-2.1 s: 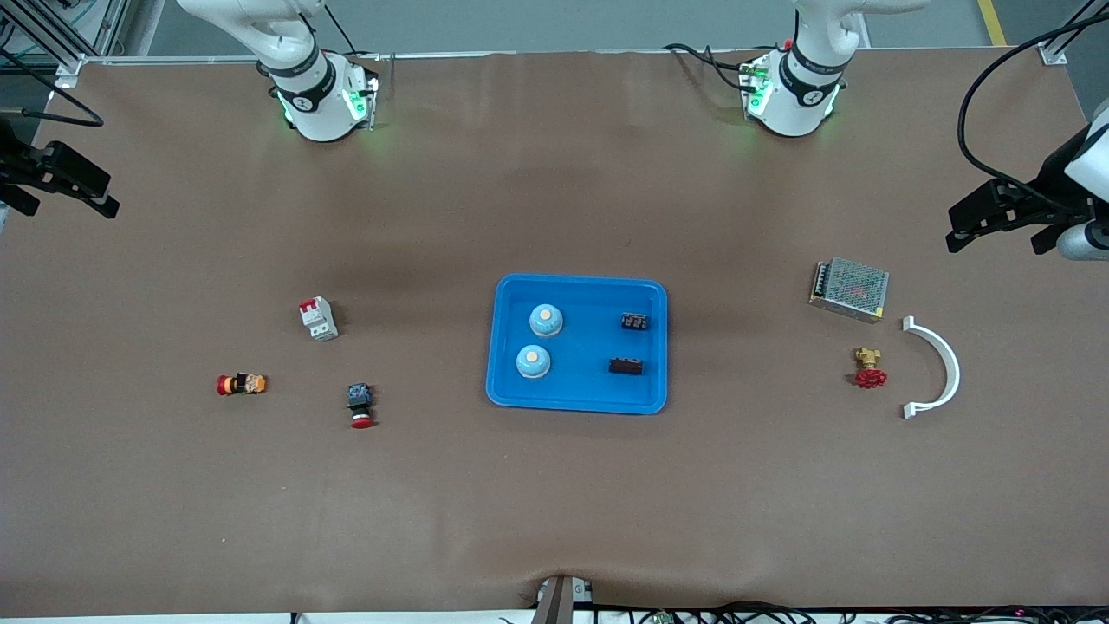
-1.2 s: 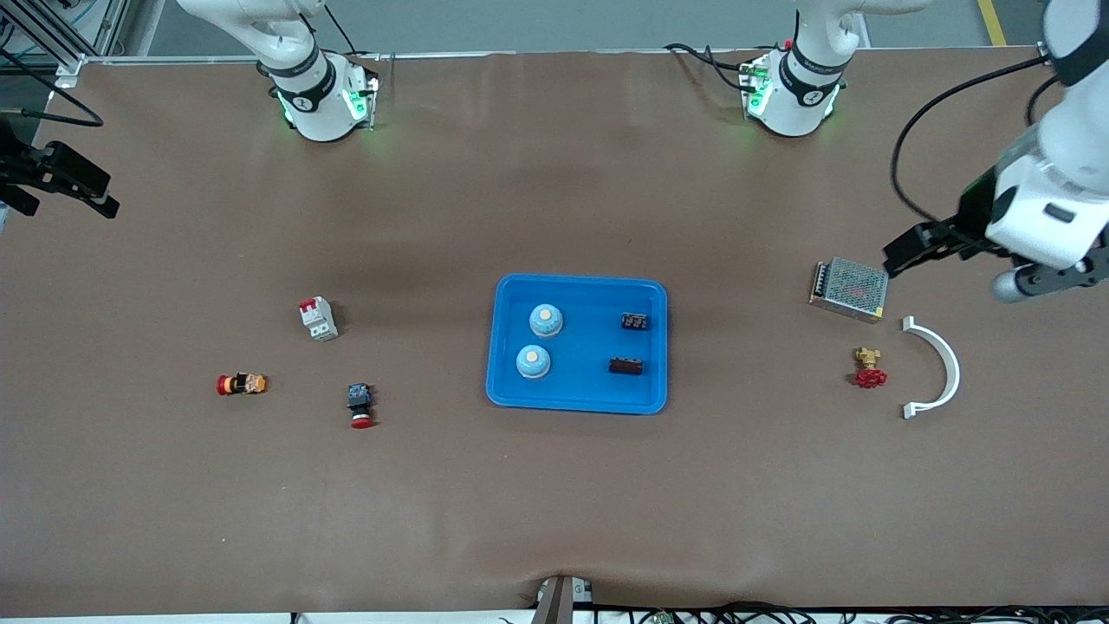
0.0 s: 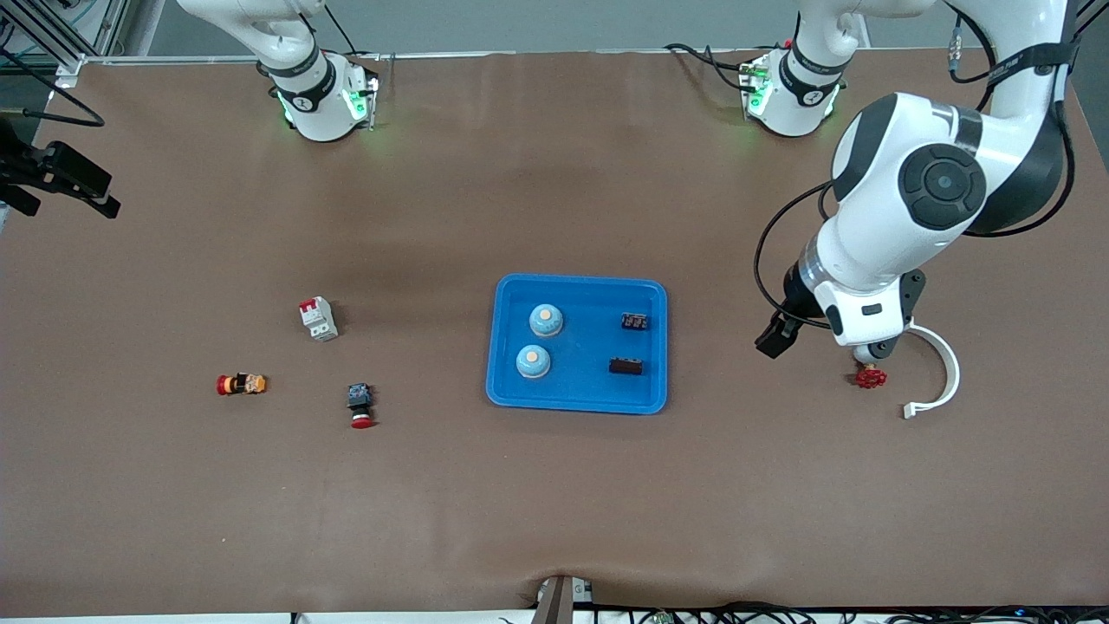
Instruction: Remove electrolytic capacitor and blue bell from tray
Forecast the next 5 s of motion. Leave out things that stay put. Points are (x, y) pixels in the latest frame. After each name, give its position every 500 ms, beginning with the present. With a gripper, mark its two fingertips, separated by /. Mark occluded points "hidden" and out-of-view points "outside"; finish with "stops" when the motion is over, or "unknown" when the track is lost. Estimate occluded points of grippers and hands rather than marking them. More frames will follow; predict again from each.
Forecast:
robot's left gripper: (762, 345)/(789, 297) (724, 350)/(743, 302) (692, 368)/(702, 319) (676, 385)/(681, 336) (649, 379)/(657, 332) (643, 388)/(651, 341) (630, 388)/(636, 343) stops
robot's right gripper: (41, 210)/(115, 212) (35, 209)/(110, 212) (32, 209)/(107, 212) (32, 211)/(107, 213) (53, 218)/(127, 219) (205, 272)/(272, 276) (355, 325)/(414, 332) (424, 333)/(478, 339) (470, 346)/(520, 348) (475, 357)/(524, 359) (486, 361)/(533, 364)

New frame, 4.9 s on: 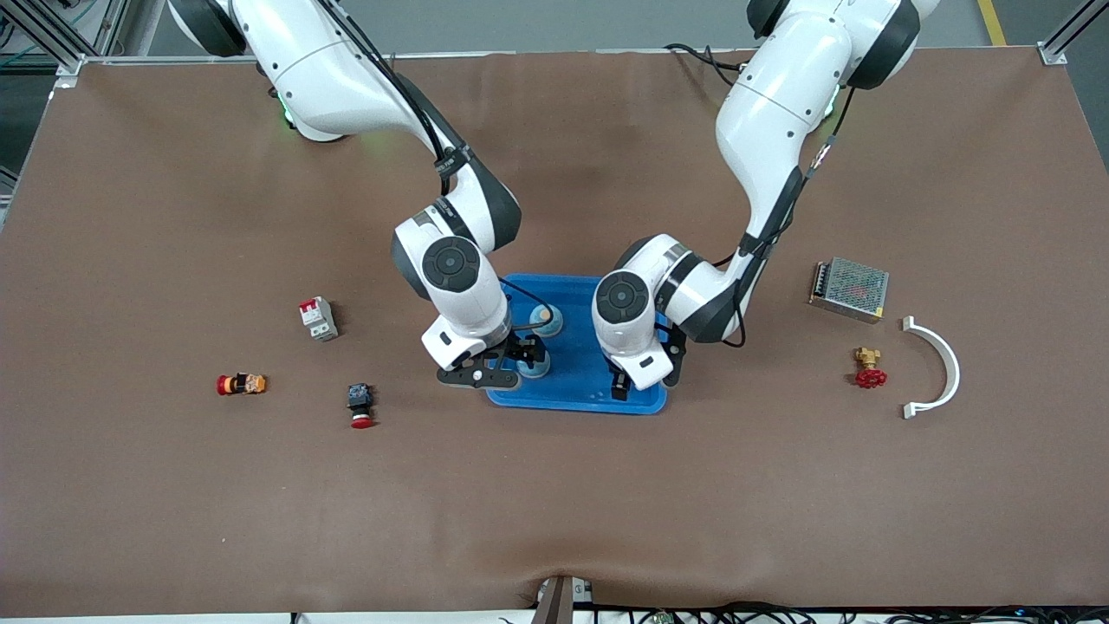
blue bell: (534, 361) (534, 361) (534, 361) (534, 361) (534, 361) (534, 361) (534, 361) (510, 366) (484, 372) (458, 377) (380, 391)
dark brown electrolytic capacitor: hidden hidden hidden hidden hidden hidden hidden hidden hidden (801, 317) (811, 290)
robot's left gripper: (625, 387)/(633, 344) (622, 386)/(631, 345) (622, 372)/(625, 358) (622, 375)/(626, 361) (649, 363)/(656, 349) (713, 338)/(727, 327) (777, 331)/(794, 323) (829, 332)/(847, 328) (824, 332)/(841, 329) (792, 315)/(808, 314) (801, 285)/(818, 284)
robot's right gripper: (482, 361)/(530, 363) (498, 362)/(544, 365) (501, 363)/(547, 366) (503, 363)/(548, 366) (506, 364)/(551, 367) (510, 366)/(554, 368) (516, 368)/(550, 369) (518, 368)/(548, 369) (498, 362)/(531, 364) (441, 382)/(475, 381) (367, 398)/(404, 390)

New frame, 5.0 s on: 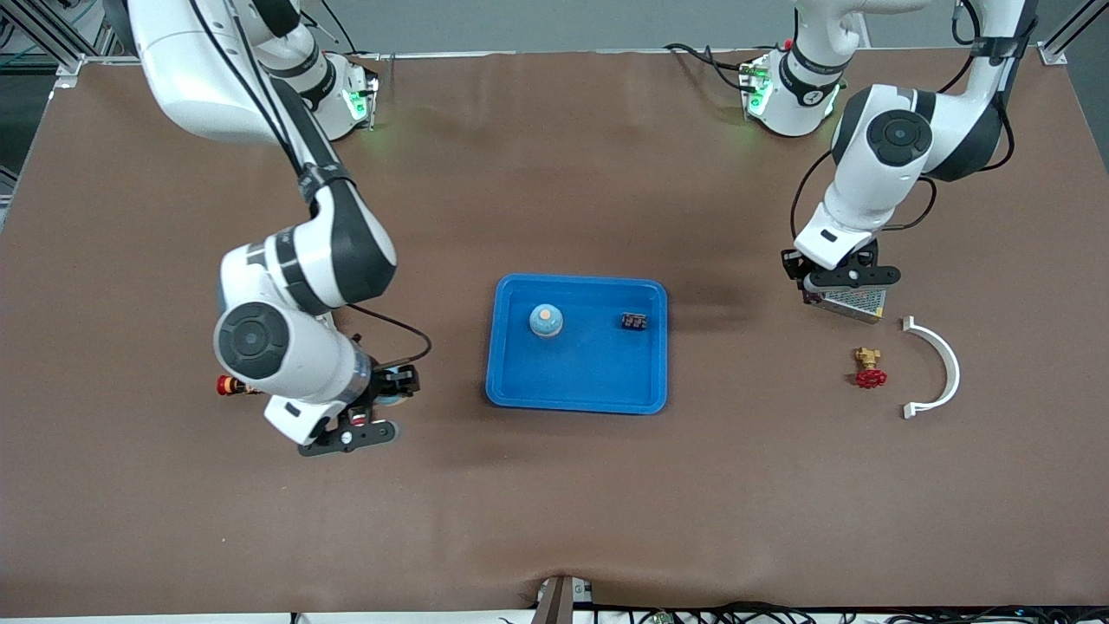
blue bell: (385, 390) (312, 406) (269, 413) (275, 414) (282, 416) (289, 416) (293, 416) (293, 416) (293, 416) (293, 416) hidden
dark brown electrolytic capacitor: (811, 289) (811, 302) (811, 316) (793, 316) (775, 317) stops
robot's left gripper: (801, 286)/(818, 285) (803, 299)/(818, 300) (803, 313)/(818, 315) (790, 311)/(804, 313) (765, 313)/(780, 315) (765, 316)/(780, 318) (765, 317)/(779, 318) (766, 318)/(780, 319) (751, 314)/(792, 317) (757, 319)/(803, 318) (776, 320)/(827, 313)
robot's right gripper: (372, 397)/(408, 390) (300, 416)/(335, 402) (257, 426)/(290, 407) (252, 438)/(281, 416) (267, 432)/(294, 411) (278, 433)/(303, 413) (283, 435)/(308, 414) (272, 443)/(310, 412) (272, 440)/(314, 414) (292, 434)/(341, 417) (345, 408)/(396, 400)

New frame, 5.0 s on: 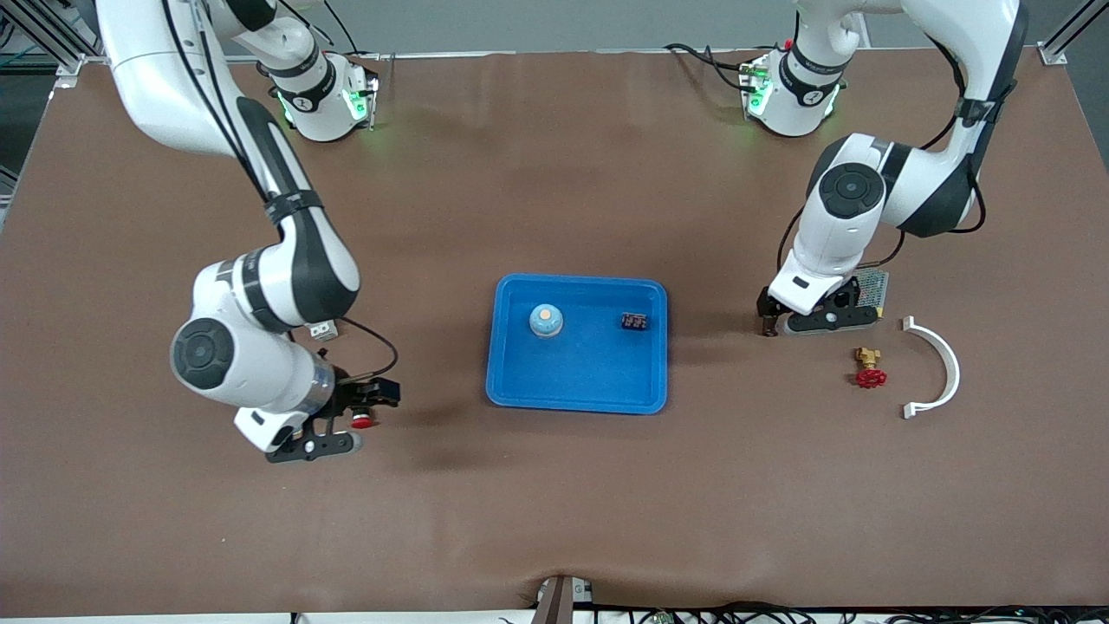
blue bell: (546, 319) (546, 319) (546, 319) (546, 319) (546, 319) (546, 319) (546, 319) (546, 319) (546, 319) (546, 319) (477, 313)
robot's left gripper: (775, 320)/(826, 314) (750, 316)/(791, 294) (739, 322)/(761, 285) (698, 315)/(709, 274) (679, 319)/(684, 277) (660, 341)/(660, 297) (637, 329)/(642, 288) (636, 331)/(642, 290) (635, 335)/(641, 294) (635, 337)/(641, 296) (631, 326)/(634, 308)
robot's right gripper: (341, 410)/(392, 401) (410, 379)/(461, 375) (455, 351)/(506, 349) (494, 330)/(542, 329) (510, 323)/(556, 321) (519, 323)/(562, 321) (520, 321)/(564, 319) (523, 323)/(567, 320) (526, 324)/(565, 321) (532, 326)/(563, 324) (498, 321)/(532, 317)

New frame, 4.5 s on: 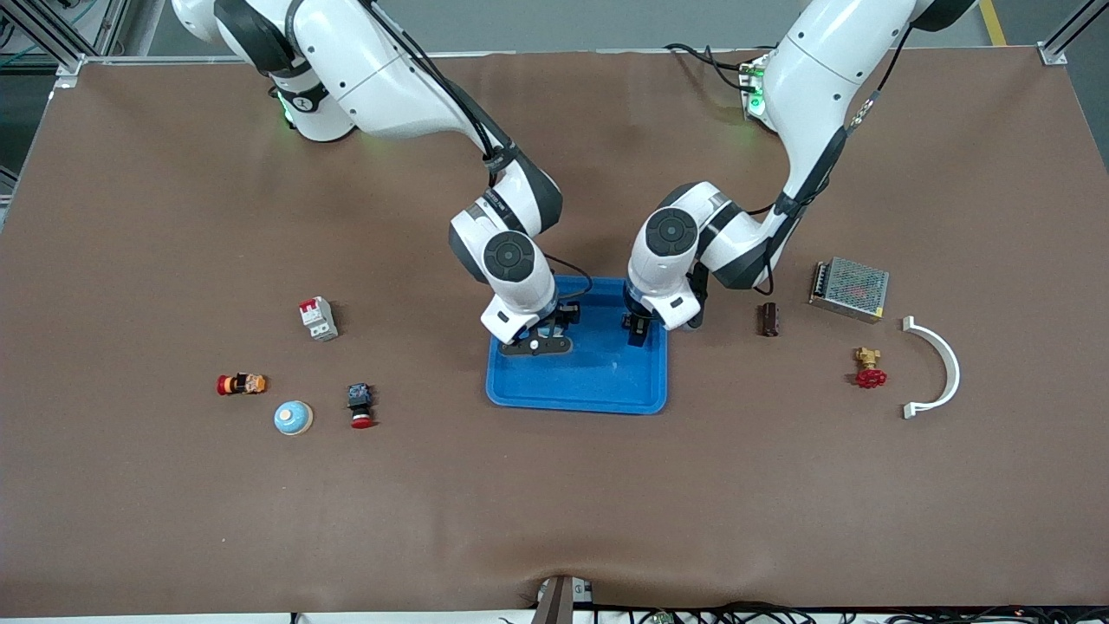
blue bell: (546, 319) (471, 313) (396, 307) (304, 299) (244, 307) (226, 317) (225, 321) (226, 325) (234, 328) stops
black electrolytic capacitor: (634, 321) (634, 322) (634, 323) (636, 331) (644, 335) (675, 340) hidden hidden (763, 369) stops
robot's left gripper: (635, 336)/(641, 297) (631, 325)/(634, 309) (632, 330)/(634, 315) (642, 335)/(649, 321) (656, 337)/(668, 327) (686, 346)/(703, 341) (731, 352)/(748, 349) (762, 355)/(780, 356) (755, 371)/(772, 372) stops
robot's right gripper: (532, 326)/(564, 324) (489, 321)/(524, 317) (378, 311)/(414, 298) (287, 305)/(323, 286) (220, 317)/(253, 295) (213, 329)/(243, 307) (195, 335)/(224, 313) (205, 336)/(233, 316) (222, 340)/(249, 322) stops

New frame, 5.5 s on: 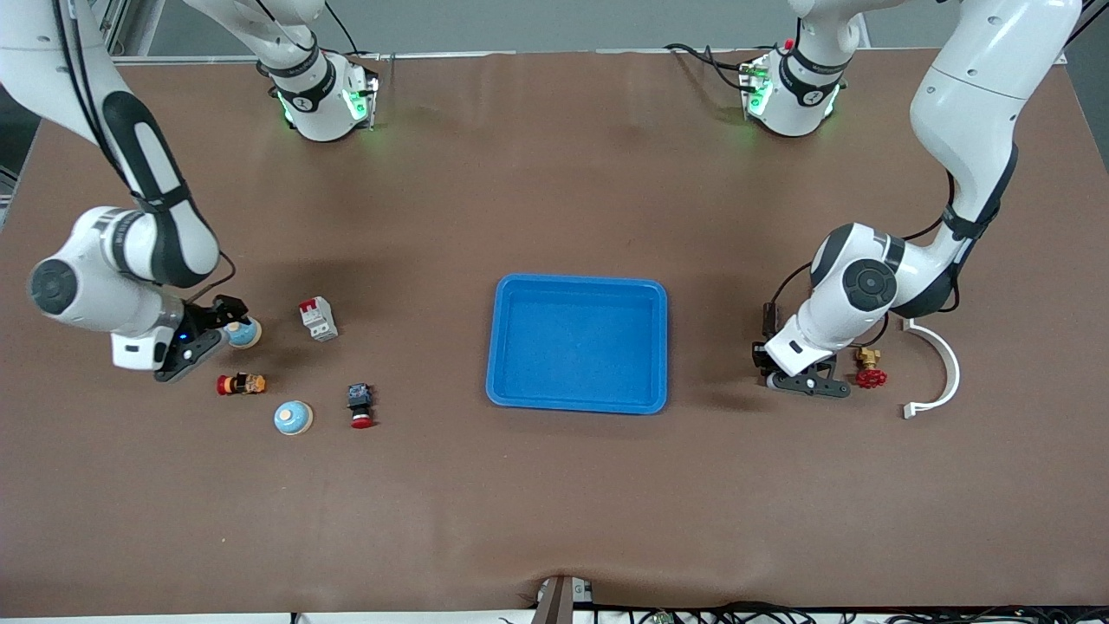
robot's left gripper: (765, 370)/(782, 373) (764, 370)/(781, 372) (764, 370)/(780, 372) (760, 368)/(782, 372) (749, 364)/(792, 370) (749, 364)/(793, 370) (791, 389)/(839, 390) (854, 412)/(908, 411) (884, 415)/(940, 411) (880, 405)/(937, 399) (956, 349)/(1020, 337)
robot's right gripper: (207, 350)/(245, 321) (188, 354)/(237, 330) (158, 313)/(218, 292) (93, 219)/(163, 208) (80, 184)/(149, 180) (73, 186)/(142, 183) (62, 184)/(131, 183) (47, 189)/(119, 188) stops

